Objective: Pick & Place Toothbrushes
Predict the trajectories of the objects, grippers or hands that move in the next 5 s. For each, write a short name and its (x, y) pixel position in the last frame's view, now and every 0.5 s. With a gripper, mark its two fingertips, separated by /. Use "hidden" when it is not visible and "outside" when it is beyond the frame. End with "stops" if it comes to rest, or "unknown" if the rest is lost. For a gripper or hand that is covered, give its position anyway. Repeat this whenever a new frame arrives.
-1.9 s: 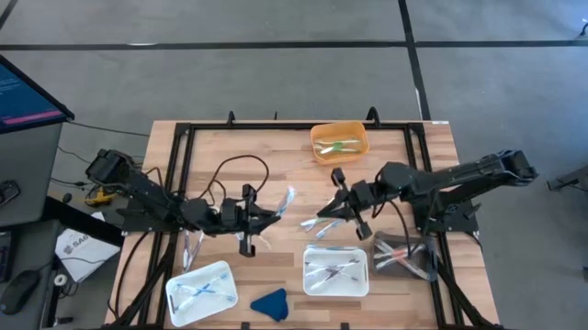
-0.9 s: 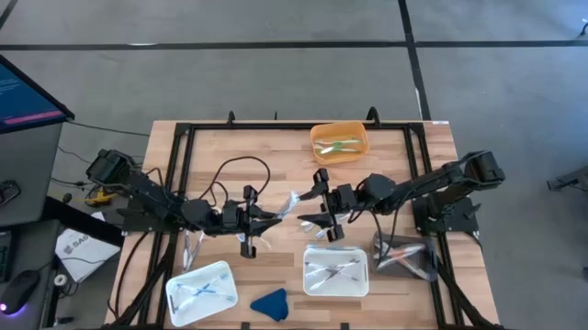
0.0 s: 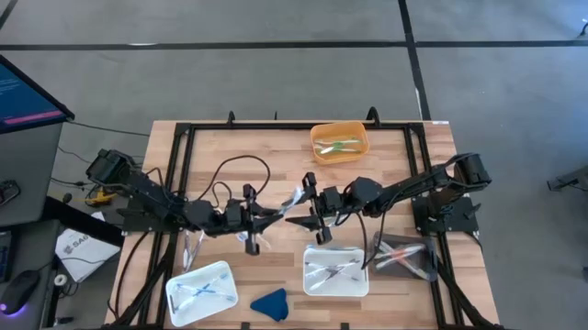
wrapped blue toothbrush: (289, 203) (291, 200) (291, 200) (296, 199) (300, 199) stops
robot's left gripper: (283, 213)/(283, 214) (284, 210)/(284, 211) (283, 209)/(283, 214) (263, 218)/(263, 223) (261, 251)/(261, 251) (245, 285)/(245, 285) (222, 306)/(222, 306) (210, 295)/(210, 295) (214, 287)/(214, 287) (226, 274)/(226, 274) (234, 266)/(234, 266)
robot's right gripper: (285, 218)/(282, 204) (284, 215)/(282, 207) (282, 211)/(281, 209) (286, 204)/(286, 203) (298, 203)/(298, 202) (299, 208)/(299, 208) stops

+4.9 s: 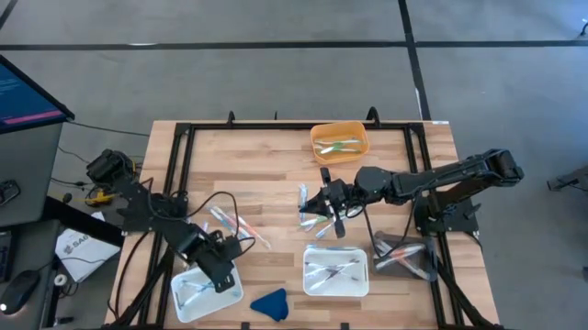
wrapped blue toothbrush: (303, 203) (303, 203) (305, 211) (307, 218) (314, 233) (314, 236) (306, 235) (301, 233) (301, 231) (289, 222) (267, 230)
white plastic tray: (207, 290) (217, 284) (219, 283) stops
robot's left gripper: (233, 267)/(233, 267) (244, 262)/(244, 262) (247, 270)/(247, 270) (256, 243)/(256, 244) (272, 247)/(272, 249) (294, 229)/(293, 244) (304, 232)/(301, 248) (303, 236)/(301, 247) (302, 240)/(301, 242) (291, 233)/(291, 234) (262, 244)/(262, 245)
robot's right gripper: (299, 210)/(299, 209) (299, 210)/(299, 209) (299, 211)/(299, 210) (302, 221)/(301, 220) (308, 240)/(307, 240) (308, 242)/(307, 241) (300, 242)/(300, 241) (294, 240)/(294, 239) (295, 242)/(292, 236) (294, 240)/(288, 222) (292, 223)/(289, 205)

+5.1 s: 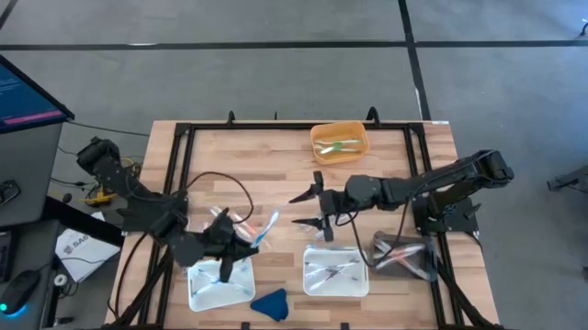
wrapped blue toothbrush: (263, 233) (248, 252) (233, 270) (226, 278) (224, 279) (223, 281) (222, 281) stops
robot's left gripper: (259, 249)/(259, 250) (246, 272)/(246, 272) (231, 288)/(232, 289) (210, 300)/(211, 301) (214, 290)/(215, 291) (213, 291)/(214, 292) (206, 290)/(207, 291) (210, 289)/(211, 290) (211, 290)/(212, 292) (211, 293)/(215, 298) (227, 272)/(231, 277)
robot's right gripper: (292, 220)/(289, 202) (302, 215)/(300, 197) (310, 208)/(308, 190) (308, 198)/(307, 181) stops

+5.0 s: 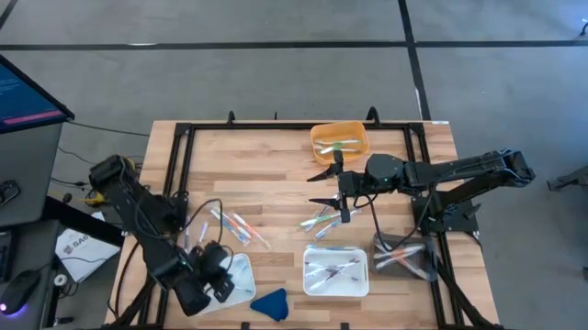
wrapped blue toothbrush: (220, 285) (219, 288) (219, 294) (220, 298) stops
white plastic tray: (221, 283) (221, 284) (222, 291) (223, 295) stops
robot's left gripper: (227, 272)/(231, 277) (225, 253)/(225, 253) (228, 262)/(228, 262) (238, 254)/(238, 254) (247, 231)/(247, 231) (250, 220)/(250, 220) (248, 222)/(248, 222) (245, 206)/(247, 214) (230, 202)/(231, 210) (238, 206)/(239, 214) (256, 220)/(255, 228)
robot's right gripper: (309, 199)/(307, 182) (309, 199)/(307, 182) (309, 198)/(307, 181) (309, 198)/(307, 181) (309, 199)/(307, 181) (321, 200)/(319, 183) (347, 212)/(344, 195) (360, 242)/(353, 225) (367, 253)/(361, 235) stops

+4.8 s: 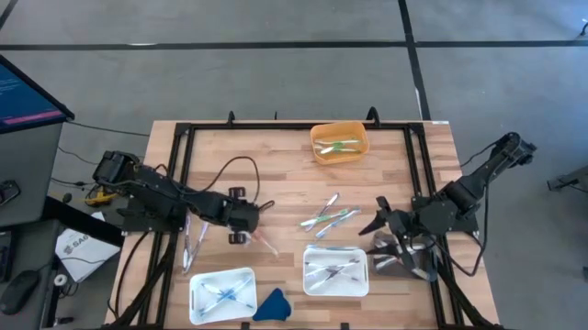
wrapped orange toothbrush: (260, 237) (260, 237) (261, 236) (265, 227) (271, 218) (282, 212) (285, 218) (283, 223) (293, 225) (302, 223) (306, 219)
wrapped orange toothbrush: (233, 224) hidden hidden hidden (220, 244) stops
wrapped blue toothbrush: (229, 226) hidden hidden hidden (211, 243) stops
robot's left gripper: (247, 211)/(247, 220) (257, 225)/(255, 233) (257, 228)/(255, 237) (256, 233)/(256, 234) (264, 214)/(264, 214) (285, 211)/(285, 212) (296, 218)/(296, 219) (297, 226)/(297, 227) (304, 228)/(304, 229) (308, 228)/(308, 228) (309, 220)/(309, 221)
robot's right gripper: (366, 253)/(360, 236) (366, 253)/(360, 235) (366, 252)/(360, 235) (366, 253)/(360, 235) (372, 263)/(364, 245) (363, 268)/(355, 249) (344, 242)/(340, 223) (315, 239)/(314, 220) (310, 235)/(310, 217) (309, 230)/(309, 211) (308, 231)/(308, 212)

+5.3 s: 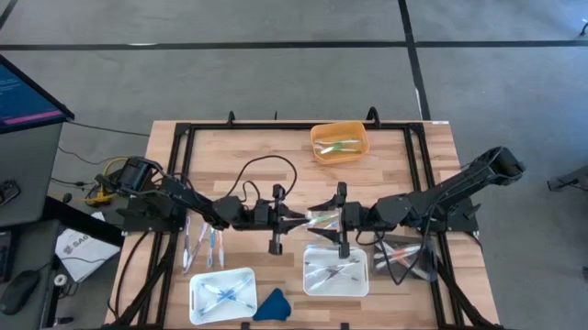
wrapped orange toothbrush: (308, 217) (308, 216) (309, 215) (310, 214) (334, 204) (361, 219) (380, 234) (397, 247) (399, 252) stops
robot's left gripper: (309, 218)/(309, 219) (309, 218)/(309, 218) (309, 217)/(309, 218) (308, 214)/(308, 220) (288, 201)/(289, 209) stops
robot's right gripper: (307, 228)/(308, 210) (306, 222)/(307, 209) (306, 217)/(306, 208) (307, 214)/(307, 213) (331, 204)/(331, 203) (357, 212)/(357, 212) (378, 238)/(378, 238) (395, 252)/(395, 252) stops

